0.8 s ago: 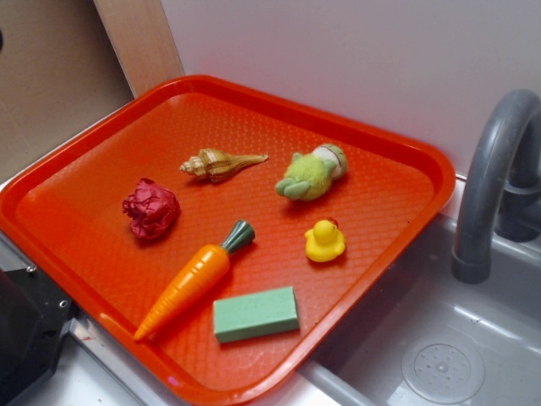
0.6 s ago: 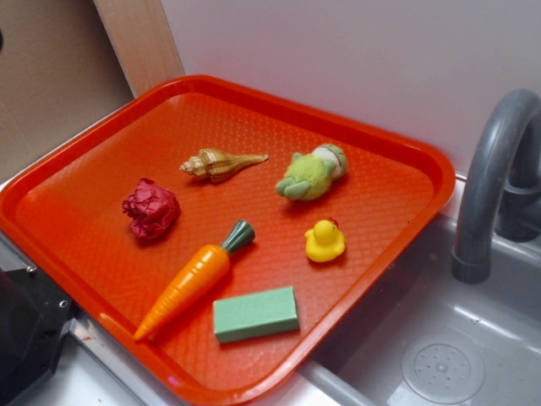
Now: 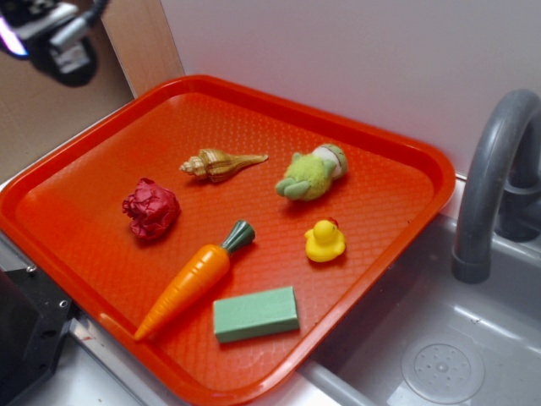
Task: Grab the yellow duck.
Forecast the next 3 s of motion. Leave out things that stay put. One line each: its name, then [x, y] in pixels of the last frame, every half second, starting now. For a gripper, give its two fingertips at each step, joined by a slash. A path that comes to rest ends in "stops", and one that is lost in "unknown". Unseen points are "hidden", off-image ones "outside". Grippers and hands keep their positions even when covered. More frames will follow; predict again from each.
yellow rubber duck: [325, 242] [325, 242] [325, 242] [325, 242] [317, 242] [301, 223] [277, 162]
robot's right gripper: [32, 55]/[69, 74] [148, 73]/[201, 96] [231, 161]/[281, 192] [283, 217]/[336, 246] [326, 238]/[376, 265] [309, 223]/[336, 243] [253, 99]/[281, 116]

